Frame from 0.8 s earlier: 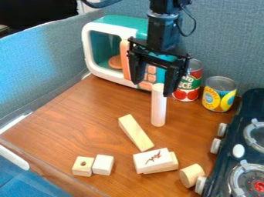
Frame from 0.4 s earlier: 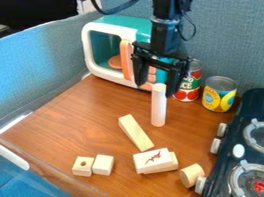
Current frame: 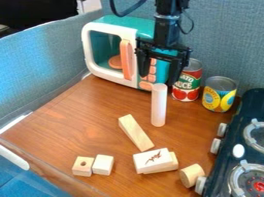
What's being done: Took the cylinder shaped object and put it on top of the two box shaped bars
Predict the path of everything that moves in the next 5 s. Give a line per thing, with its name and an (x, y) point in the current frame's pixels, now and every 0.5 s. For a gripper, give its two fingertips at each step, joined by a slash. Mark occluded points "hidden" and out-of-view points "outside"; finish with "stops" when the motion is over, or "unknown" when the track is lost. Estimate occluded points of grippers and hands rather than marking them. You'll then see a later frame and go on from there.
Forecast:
tall wooden cylinder: (159, 105) (158, 105) (157, 105) (156, 102) (166, 93) (167, 96) (163, 108) (158, 121) (155, 130) (156, 136) (155, 139)
black robot gripper: (144, 76)/(171, 86) (144, 90)/(167, 97) (144, 103)/(164, 109) (144, 102)/(163, 106) (152, 92)/(172, 96) (152, 94)/(173, 100) (146, 106)/(168, 113) (141, 118)/(163, 126) (138, 126)/(161, 135) (139, 133)/(162, 142) (139, 137)/(161, 146)

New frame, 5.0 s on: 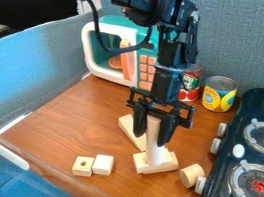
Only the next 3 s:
black robot gripper: (139, 137)/(161, 146) (139, 134)/(161, 144) (140, 132)/(162, 140) (139, 132)/(161, 140) (138, 132)/(160, 140) (135, 131)/(163, 142) (132, 131)/(166, 144)

